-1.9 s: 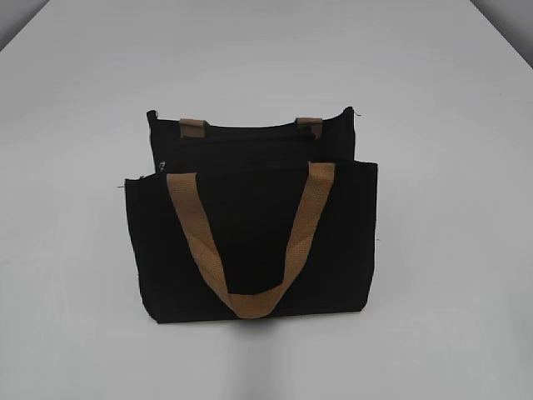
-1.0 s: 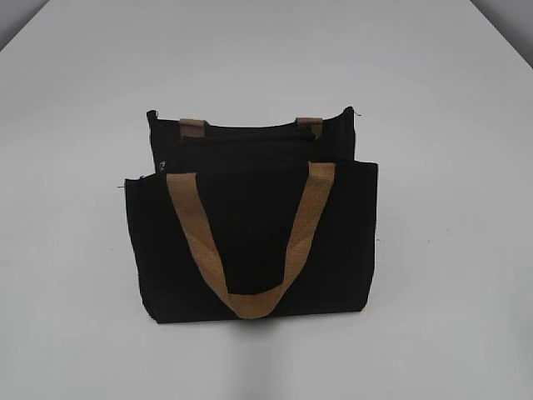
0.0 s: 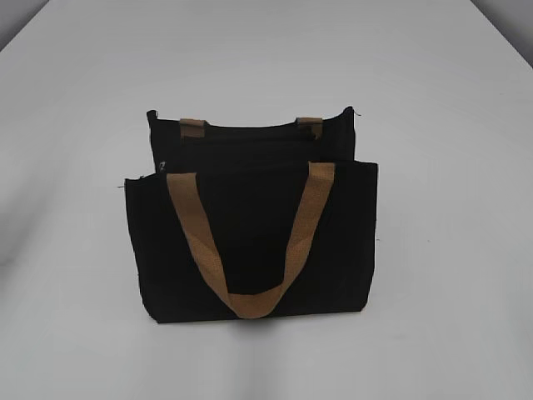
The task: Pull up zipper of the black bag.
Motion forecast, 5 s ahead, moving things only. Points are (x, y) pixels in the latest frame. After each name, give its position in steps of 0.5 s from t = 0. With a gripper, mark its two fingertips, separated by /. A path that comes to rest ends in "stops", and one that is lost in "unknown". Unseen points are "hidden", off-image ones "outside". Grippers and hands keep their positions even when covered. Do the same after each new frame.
robot's left gripper: outside (47, 82)/(65, 82) (107, 207)/(121, 213) (141, 217)/(159, 235) (161, 209)/(175, 226) (179, 224)/(180, 225) (135, 195)/(136, 196) (108, 165)/(109, 165) stops
robot's right gripper: outside outside outside outside outside outside outside (356, 235)/(364, 193) (153, 146)/(165, 110) (110, 135)/(120, 99) (110, 126)/(116, 104)

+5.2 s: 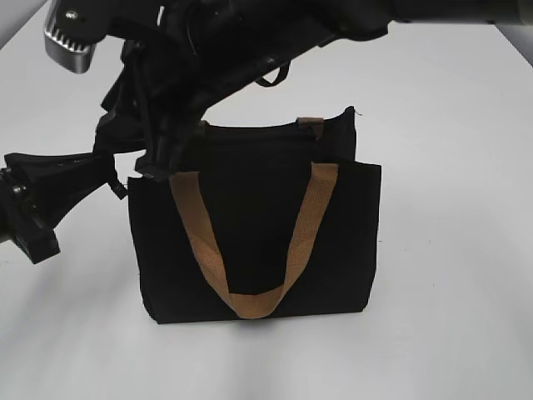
black tote bag with brown handles: (253, 221) (253, 221) (253, 221) (253, 221) (254, 223) (259, 227) stops
robot's left gripper: (108, 165)/(108, 165) (108, 165)/(108, 165) (107, 170)/(107, 170) (99, 158)/(99, 158) (125, 175)/(126, 176) (139, 215)/(139, 216) (158, 243)/(159, 244) (158, 238)/(158, 239) stops
robot's right gripper: (111, 129)/(116, 110) (114, 140)/(118, 123) (113, 113)/(113, 113) (107, 68)/(107, 68) (192, 64)/(202, 47) (177, 109)/(187, 93) (145, 121)/(157, 102) (102, 114)/(118, 93) (101, 161)/(119, 135) (131, 194)/(147, 168) (148, 186)/(163, 160)

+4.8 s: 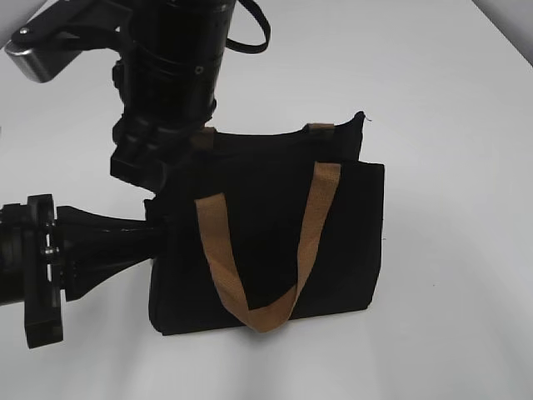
robot's left gripper: (158, 235)/(158, 236) (158, 235)/(158, 236) (158, 235)/(158, 236) (157, 236)/(158, 236) (157, 235)/(158, 236) (158, 235)/(158, 236) (158, 235)/(158, 236) (152, 232)/(152, 233) (129, 198)/(130, 198) (111, 181)/(111, 182) (111, 180)/(112, 180)
robot's right gripper: (148, 186)/(163, 160) (150, 193)/(164, 167) (157, 178)/(157, 178) (157, 130)/(157, 130) (131, 184)/(144, 150) (157, 190)/(163, 168) (156, 150)/(156, 150) (162, 116)/(162, 116) (197, 98)/(197, 98) (198, 97)/(198, 97) (175, 131)/(193, 106)

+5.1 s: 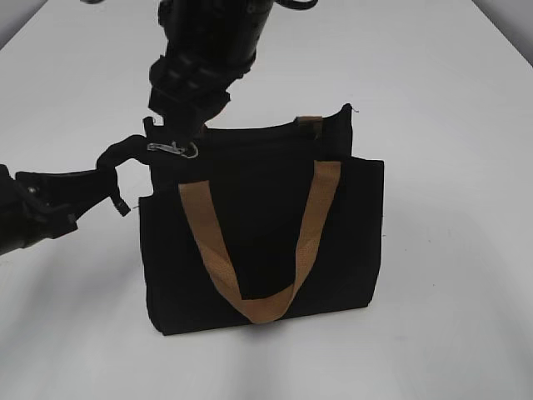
robot's left gripper: (111, 180)/(112, 180) (111, 180)/(112, 180) (111, 180)/(112, 181) (106, 196)/(106, 196) (109, 187)/(109, 187) (109, 187)/(109, 187) (109, 187)/(109, 187) (106, 196)/(106, 196) (110, 177)/(110, 177) (114, 169)/(114, 169) (115, 170)/(115, 170)
robot's right gripper: (175, 139)/(193, 114) (170, 153)/(187, 129) (181, 159)/(190, 144) (187, 130)/(187, 130) (161, 150)/(175, 130) (166, 170)/(176, 156) (171, 163)/(172, 162) (167, 146)/(168, 144) (172, 149)/(173, 148) (165, 165)/(172, 156) (154, 172)/(166, 158)

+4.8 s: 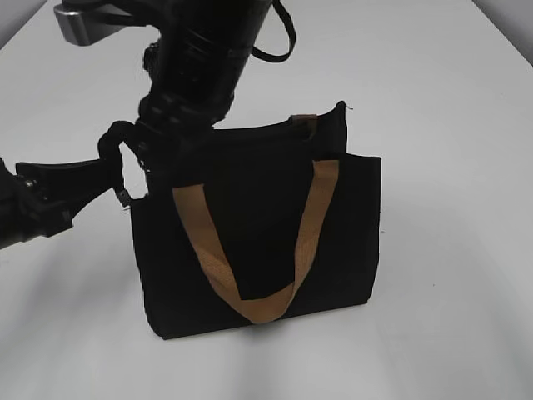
robot's left gripper: (115, 170)/(115, 170) (115, 171)/(115, 171) (115, 172)/(115, 172) (122, 152)/(122, 152) (120, 136)/(121, 136) (121, 138)/(121, 138) (121, 139)/(121, 139) (120, 135)/(120, 135) (113, 140)/(113, 140) (120, 157)/(120, 157) (108, 158)/(108, 158)
robot's right gripper: (156, 171)/(167, 158) (152, 161)/(164, 146) (142, 139)/(155, 125) (169, 205)/(187, 188) (159, 181)/(179, 164) (136, 124)/(156, 113) (149, 153)/(175, 135) (148, 169)/(178, 150) (138, 191)/(168, 173) (147, 179)/(173, 162) (145, 169)/(170, 153)

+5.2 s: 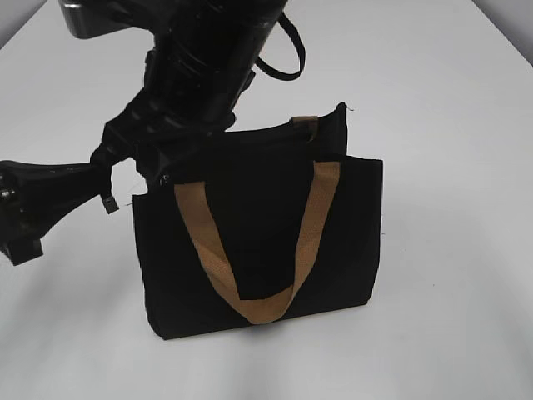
black tote bag with brown handles: (252, 223) (248, 223) (239, 222) (233, 221) (231, 223) (232, 223) (231, 223) stops
robot's left gripper: (104, 174)/(104, 174) (71, 173)/(71, 173) (56, 140)/(56, 140) (51, 124)/(51, 124) (50, 121)/(50, 121) (49, 122)/(49, 122) (50, 115)/(50, 115) (50, 114)/(50, 114) (48, 125)/(48, 125) (45, 138)/(45, 138) (42, 132)/(42, 132)
robot's right gripper: (146, 174)/(171, 157) (144, 173)/(169, 157) (118, 182)/(146, 161) (120, 177)/(150, 154) (142, 165)/(142, 165) (146, 163)/(147, 162) (130, 166)/(148, 148) (138, 164)/(138, 163) (145, 165)/(145, 165) (179, 153)/(179, 153) (202, 152)/(202, 152)

